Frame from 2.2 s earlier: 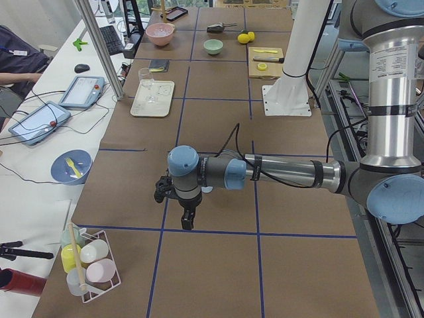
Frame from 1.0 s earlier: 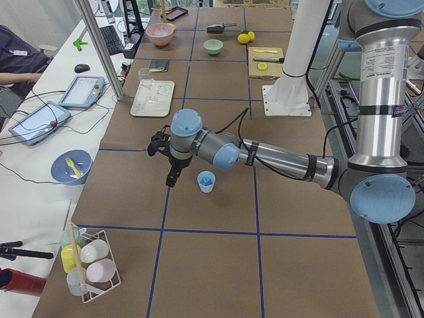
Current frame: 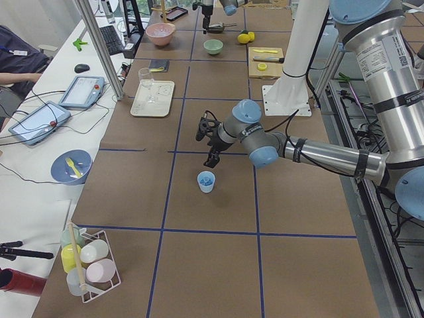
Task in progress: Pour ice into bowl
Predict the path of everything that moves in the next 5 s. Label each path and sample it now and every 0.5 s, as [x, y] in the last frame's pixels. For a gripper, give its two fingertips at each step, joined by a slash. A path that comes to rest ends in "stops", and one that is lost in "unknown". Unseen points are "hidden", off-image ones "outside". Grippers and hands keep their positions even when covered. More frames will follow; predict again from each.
green bowl: [213, 46] [213, 46] [213, 46] [213, 47] [212, 48] [212, 55] [212, 66] [212, 78] [213, 88] [215, 99] [215, 106]
robot's left gripper: [205, 165]/[209, 147] [207, 163]/[210, 145] [208, 163]/[211, 145] [211, 163]/[213, 145] [220, 170]/[221, 151] [220, 184]/[221, 165] [226, 189]/[225, 171] [221, 189]/[220, 171] [215, 187]/[215, 170] [213, 190]/[213, 174] [212, 190]/[212, 174]
robot's right gripper: [206, 34]/[208, 30] [213, 42]/[214, 38] [216, 45]/[217, 42] [217, 44]/[217, 43] [217, 44]/[217, 44] [213, 52]/[213, 52] [212, 64]/[212, 64] [217, 74]/[217, 74] [221, 86]/[221, 85] [221, 95]/[221, 95] [219, 103]/[219, 102]

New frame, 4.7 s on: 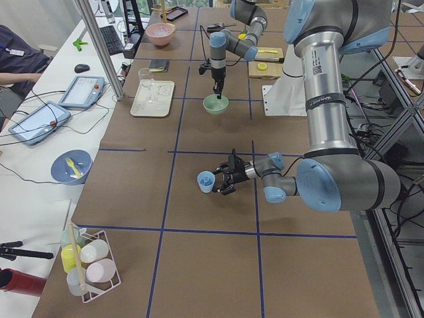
light blue cup: [206, 182] [206, 182] [206, 182] [206, 182] [204, 177] [198, 165] [199, 149] [200, 133] [201, 117] [205, 113] [207, 112]
green bowl: [215, 104] [215, 108] [215, 113] stops
robot's left gripper: [213, 190]/[213, 174] [211, 190]/[211, 174] [206, 192]/[206, 176] [205, 194]/[205, 178] [201, 191]/[202, 178] [193, 173]/[195, 162] [188, 145]/[192, 137] [187, 128]/[191, 122] [197, 122]/[200, 115] [200, 117]/[203, 114] [202, 112]/[204, 115]
robot's right gripper: [220, 99]/[220, 99] [218, 105]/[218, 104] [219, 106]/[219, 106] [218, 108]/[220, 105] [214, 105]/[219, 98] [213, 85]/[218, 79] [213, 72]/[218, 66] [212, 68]/[216, 62] stops

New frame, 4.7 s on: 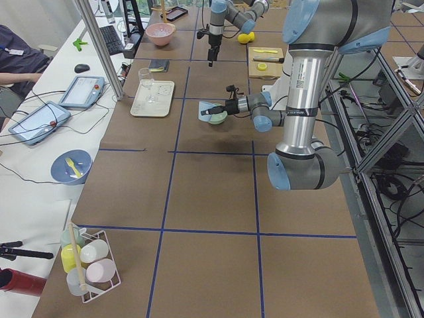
light blue cup: [207, 111] [207, 112] [207, 112] [207, 111] [207, 109] [207, 107] [207, 105] [208, 104] [210, 102] [210, 103] [208, 110]
robot's left gripper: [201, 114]/[204, 113] [201, 112]/[204, 117] [201, 108]/[204, 117] [201, 105]/[204, 116] [201, 103]/[203, 115] [202, 101]/[203, 114] [202, 100]/[203, 113] [202, 94]/[203, 107] [203, 92]/[207, 104] [204, 99]/[211, 106] [203, 108]/[210, 110]
robot's right gripper: [211, 67]/[216, 61] [211, 67]/[216, 61] [211, 67]/[215, 61] [211, 66]/[215, 61] [211, 66]/[215, 61] [211, 66]/[215, 61] [211, 66]/[215, 61] [211, 66]/[215, 61] [211, 66]/[215, 61] [213, 70]/[217, 65] [211, 84]/[216, 78]

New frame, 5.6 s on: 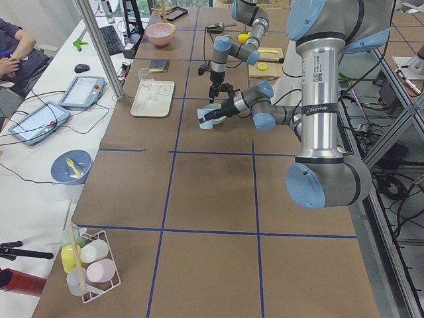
light blue cup: [205, 119] [204, 130] [203, 141] [203, 151] [203, 159] [203, 167] [204, 172] [205, 174] [206, 175] [207, 176] [208, 178]
green bowl: [215, 114] [215, 113] [216, 113] [216, 108] [213, 92] [210, 75] [208, 63] [209, 60] [210, 56] [210, 52] [211, 48]
robot's left gripper: [200, 122]/[206, 121] [195, 134]/[201, 132] [196, 147]/[202, 141] [198, 160]/[203, 152] [195, 172]/[197, 161] [197, 179]/[199, 167] [201, 180]/[202, 169] [201, 181]/[203, 170] [202, 184]/[204, 173] [205, 187]/[207, 172] [208, 187]/[211, 172]
robot's right gripper: [212, 103]/[217, 96] [216, 110]/[220, 103] [219, 110]/[220, 107] [220, 105]/[220, 105] [214, 84]/[215, 84] [213, 66]/[213, 66] [213, 58]/[213, 58] [212, 56]/[212, 55] [214, 51]/[214, 50] [214, 46]/[214, 46] [213, 43]/[214, 42]

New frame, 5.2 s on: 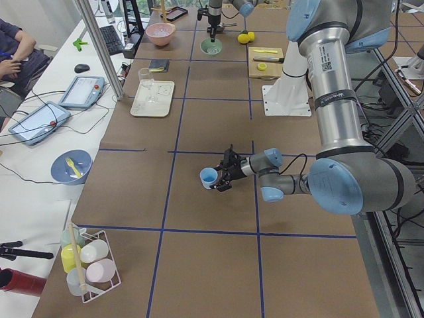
robot's left gripper: [210, 187]/[213, 171] [217, 177]/[221, 162] [208, 164]/[216, 150] [193, 159]/[204, 147] [189, 163]/[201, 151] [183, 167]/[196, 156] [183, 178]/[195, 164] [169, 199]/[183, 183] [185, 224]/[194, 203] stops
robot's right gripper: [214, 42]/[214, 42] [215, 41]/[215, 41] [219, 41]/[219, 40] [219, 36]/[219, 35] [219, 35]/[219, 33] [215, 32]/[215, 25] [214, 17]/[213, 10] [216, 7]/[214, 2] [218, 6]/[216, 2] [218, 5]/[217, 1] [217, 2]/outside

